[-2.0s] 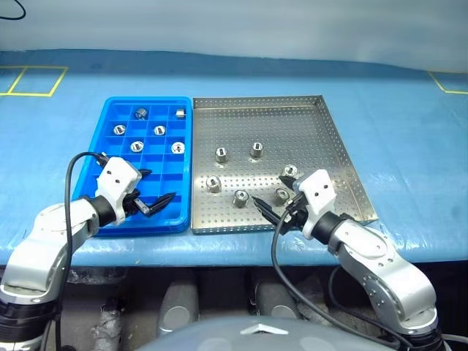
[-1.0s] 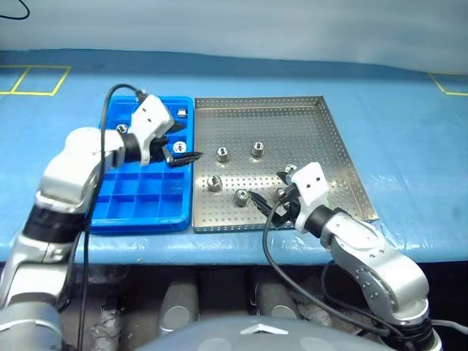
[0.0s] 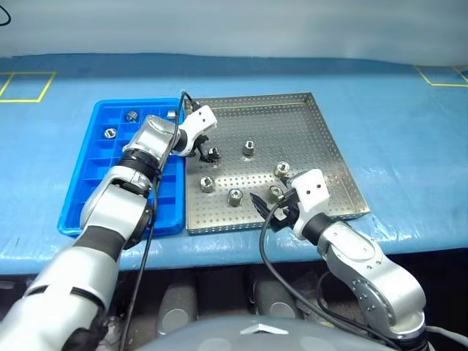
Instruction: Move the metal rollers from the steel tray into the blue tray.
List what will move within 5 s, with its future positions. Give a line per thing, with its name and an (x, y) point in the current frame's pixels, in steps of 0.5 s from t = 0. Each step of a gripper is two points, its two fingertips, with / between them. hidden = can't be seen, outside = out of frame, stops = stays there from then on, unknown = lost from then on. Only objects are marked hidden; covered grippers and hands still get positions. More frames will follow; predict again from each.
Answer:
metal roller: (214, 154) (209, 149) (182, 123) (96, 140) (98, 155) (102, 154) (109, 157) hidden hidden (96, 171) (99, 170)
metal roller: (207, 184) (204, 185) (204, 185) (215, 183) (218, 182) (216, 182) (213, 183) (211, 183) (208, 184) (204, 184) (208, 174)
metal roller: (235, 197) (232, 197) (233, 197) (243, 197) (245, 197) (244, 197) (241, 197) (238, 197) (235, 197) stops
metal roller: (249, 148) (245, 148) (246, 149) (259, 149) (262, 150) (260, 150) (257, 149) (253, 149) (250, 148) stops
metal roller: (282, 170) (278, 169) (276, 169) hidden (295, 173) (293, 173) (291, 173) hidden (283, 170) stops
left gripper: (208, 138)/(216, 159) (208, 141)/(217, 153) (181, 116)/(193, 128) (90, 135)/(104, 141) (93, 150)/(108, 155) (96, 150)/(111, 155) (124, 135)/(146, 143) (176, 133)/(196, 153) (205, 172)/(208, 201) (203, 175)/(205, 202) (207, 166)/(210, 180)
right gripper: (250, 193)/(279, 178) (250, 191)/(280, 176) (244, 185)/(274, 170) (228, 185)/(257, 168) (223, 189)/(251, 171) (226, 190)/(253, 174) (228, 188)/(257, 173) (233, 187)/(262, 172) (237, 188)/(266, 175) stops

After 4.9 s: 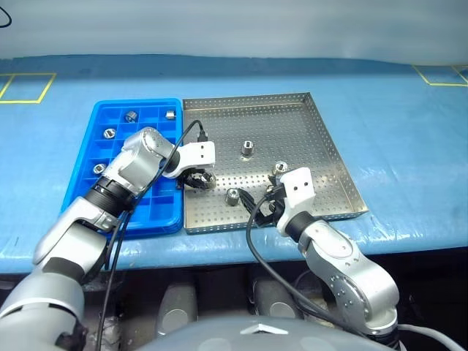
metal roller: (99, 169) (95, 172) hidden (116, 160) hidden hidden hidden (96, 173) hidden (116, 162) (123, 158)
metal roller: (208, 181) (208, 148) (131, 162) (118, 176) (133, 183) hidden hidden (114, 193) (117, 191) (129, 185) (139, 179)
metal roller: (233, 196) (230, 197) (238, 197) (244, 197) (244, 197) (236, 197) (232, 195) (228, 191) (187, 159) (131, 170) (105, 192)
metal roller: (247, 148) (245, 148) (254, 148) (262, 150) (261, 150) (251, 148) (247, 148) (244, 148) (246, 148) (258, 149) (267, 151)
metal roller: (280, 169) (277, 169) hidden (294, 173) (294, 173) (284, 170) (279, 169) (276, 168) (279, 169) (290, 172) (299, 176)
metal roller: (273, 193) (271, 193) hidden hidden hidden (276, 195) (272, 193) (270, 192) (271, 193) (281, 196) (289, 199)
left gripper: (207, 173)/(210, 186) (205, 142)/(211, 155) (125, 155)/(139, 169) (112, 170)/(127, 181) (121, 162)/(148, 177) (224, 155)/(235, 184) (226, 172)/(233, 194) (227, 182)/(230, 198) (183, 151)/(195, 166) (125, 164)/(143, 177) (98, 186)/(118, 198)
right gripper: (238, 189)/(268, 175) (238, 188)/(268, 176) (227, 189)/(256, 175) (222, 194)/(248, 179) (226, 194)/(254, 179) (252, 198)/(282, 187) (259, 199)/(290, 188) (263, 198)/(294, 186) (249, 191)/(279, 179) (218, 186)/(245, 168) (196, 192)/(220, 168)

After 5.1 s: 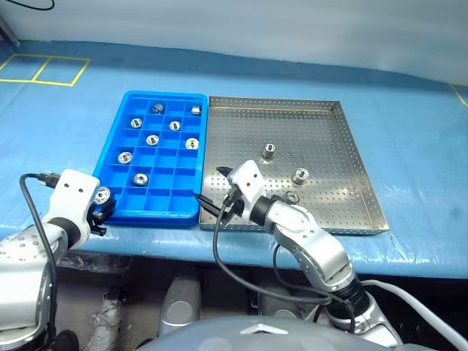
metal roller: (125, 157) (123, 158) (115, 162) (108, 166) (107, 166) (107, 166) (109, 165) (119, 160) (126, 156) (130, 155) (131, 155)
metal roller: (140, 178) (139, 179) (132, 182) (125, 186) (125, 186) (125, 186) hidden hidden (144, 176) stops
metal roller: (102, 195) (107, 200) (100, 204) (94, 208) (96, 209) (97, 212) (98, 209) hidden hidden hidden (116, 196)
metal roller: (269, 151) (268, 151) (261, 149) (255, 148) (255, 148) (256, 148) (217, 128) (190, 130) (180, 140) (176, 144) (175, 143)
metal roller: (301, 176) (299, 175) hidden hidden hidden hidden (290, 171) (298, 174) (304, 177) stops
metal roller: (290, 200) (289, 199) (284, 197) (278, 195) (278, 195) (279, 195) hidden hidden (295, 203) stops
left gripper: (95, 189)/(115, 201) (91, 187)/(117, 198) (140, 176)/(166, 190) (188, 164)/(215, 182) (196, 165)/(224, 182) (193, 165)/(221, 181) (171, 164)/(202, 178) (148, 170)/(181, 183) (135, 175)/(170, 185) (129, 180)/(165, 187) (130, 181)/(167, 185)
right gripper: (193, 194)/(216, 168) (200, 193)/(224, 170) (220, 167)/(247, 153) (239, 142)/(269, 135) (241, 143)/(271, 137) (248, 148)/(265, 143) (211, 133)/(225, 124) (185, 137)/(197, 126) (175, 146)/(187, 136) (171, 150)/(183, 139) (170, 149)/(182, 138)

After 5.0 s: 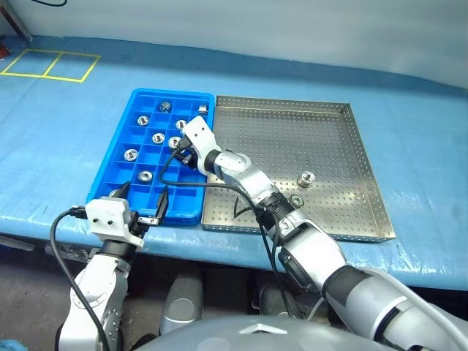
metal roller: (131, 155) (136, 152) (152, 147) (152, 145) (153, 145) (154, 144) (152, 145) (120, 159) (101, 169) stops
metal roller: (145, 175) (149, 174) (164, 169) (163, 167) (164, 167) (165, 166) (163, 167) (135, 180) (119, 189) stops
metal roller: (116, 196) (120, 194) (135, 186) (135, 186) (136, 185) (136, 184) (135, 185) hidden (90, 215) stops
metal roller: (175, 143) (174, 143) (181, 138) (170, 143) (179, 140) (186, 149) (193, 153) (165, 160) (148, 166) stops
metal roller: (306, 178) (311, 182) (326, 189) (327, 190) (328, 190) (328, 191) hidden (299, 177) (283, 170) (284, 170) (280, 160)
metal roller: (295, 203) (299, 205) (312, 212) (313, 213) (314, 213) (314, 214) hidden (288, 201) (274, 196) stops
left gripper: (130, 181)/(167, 185) (130, 183)/(167, 187) (125, 186)/(163, 188) (132, 179)/(169, 184) (136, 176)/(173, 182) (139, 176)/(175, 182) (145, 173)/(180, 179) (171, 164)/(203, 175) (187, 159)/(217, 174) (187, 161)/(217, 175) (180, 161)/(210, 172)
right gripper: (170, 149)/(182, 138) (170, 150)/(182, 138) (176, 145)/(188, 134) (165, 150)/(177, 138) (174, 146)/(187, 135) (187, 148)/(205, 136) (232, 126)/(257, 113) (298, 145)/(330, 143) (294, 160)/(324, 157) (271, 166)/(298, 162) (271, 161)/(289, 156)

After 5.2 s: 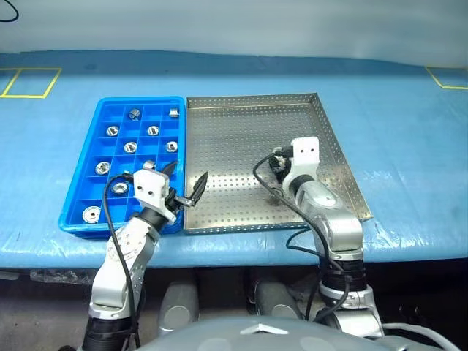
metal roller: (102, 167) (113, 162) (125, 156) (128, 155) (127, 155) (125, 156) (103, 167) (95, 172) (93, 173) stops
metal roller: (120, 188) hidden (140, 177) (142, 176) (141, 176) (140, 177) hidden (113, 192) (111, 192) stops
metal roller: (91, 214) (100, 207) (111, 199) (114, 197) hidden hidden (91, 215) (85, 220) (83, 221) stops
metal roller: (149, 166) (158, 162) (170, 159) (172, 158) (171, 158) (170, 159) hidden hidden (140, 169) stops
metal roller: (278, 156) (211, 153) (180, 162) (183, 168) (185, 173) (187, 178) (173, 182) hidden hidden (159, 188) (159, 188)
metal roller: (276, 196) hidden (291, 202) (293, 203) hidden hidden (276, 195) (270, 194) (268, 193) (267, 191) (265, 179)
left gripper: (178, 161)/(208, 171) (134, 176)/(169, 180) (107, 184)/(145, 185) (112, 182)/(150, 184) (121, 175)/(159, 179) (131, 168)/(167, 175) (166, 156)/(198, 168) (179, 160)/(209, 174) (190, 172)/(217, 189) (201, 186)/(225, 206) (199, 184)/(223, 204)
right gripper: (271, 159)/(286, 153) (201, 158)/(221, 149) (172, 169)/(190, 157) (181, 170)/(198, 157) (195, 163)/(216, 150) (209, 155)/(235, 143) (260, 168)/(290, 163) (260, 190)/(285, 184) (262, 194)/(281, 185) (260, 191)/(278, 183) (259, 184)/(274, 174)

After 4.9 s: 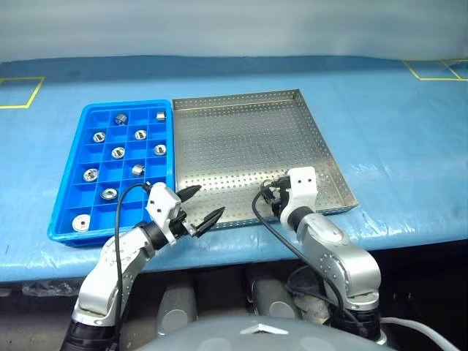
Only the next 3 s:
metal roller: (91, 175) (101, 169) (113, 161) (124, 154) (125, 154) (111, 162) (96, 171)
metal roller: (109, 194) (118, 188) (129, 182) (139, 176) (143, 175) hidden (113, 190)
metal roller: (81, 222) (89, 215) (100, 207) (110, 199) (113, 197) hidden (86, 219)
metal roller: (138, 170) (147, 167) (158, 162) (169, 158) (170, 157) (166, 159) hidden
metal roller: (159, 188) hidden hidden hidden hidden (183, 180) hidden
metal roller: (268, 188) (229, 184) (184, 190) (150, 196) (154, 200) (151, 203) hidden
left gripper: (201, 186)/(225, 207) (174, 192)/(202, 210) (144, 202)/(175, 218) (120, 209)/(155, 223) (135, 190)/(169, 206) (161, 160)/(193, 178) (177, 150)/(205, 167)
right gripper: (261, 190)/(276, 183) (224, 190)/(238, 178) (180, 199)/(194, 183) (145, 205)/(160, 185) (167, 187)/(189, 166) (219, 168)/(247, 153) (250, 175)/(282, 165)

